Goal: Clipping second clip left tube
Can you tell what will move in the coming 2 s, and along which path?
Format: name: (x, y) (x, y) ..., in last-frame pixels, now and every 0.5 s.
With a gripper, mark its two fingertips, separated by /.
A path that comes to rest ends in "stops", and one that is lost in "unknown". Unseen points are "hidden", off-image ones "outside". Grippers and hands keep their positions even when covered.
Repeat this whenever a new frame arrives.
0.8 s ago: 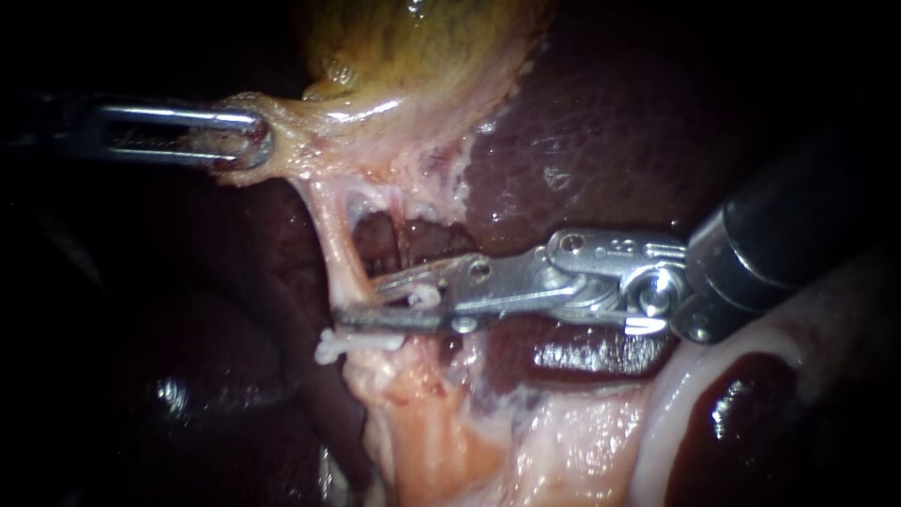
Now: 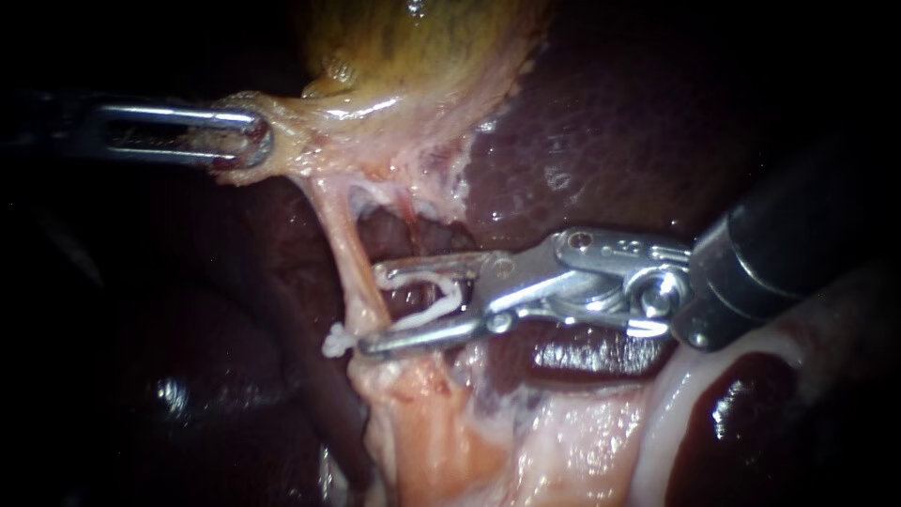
white surgical clip: (414, 303) (382, 316) (351, 330) (365, 342) (376, 352)
right gripper: (358, 346)/(362, 272) (328, 362)/(334, 287) (298, 377)/(306, 301) (312, 391)/(313, 315) (322, 403)/(318, 327)

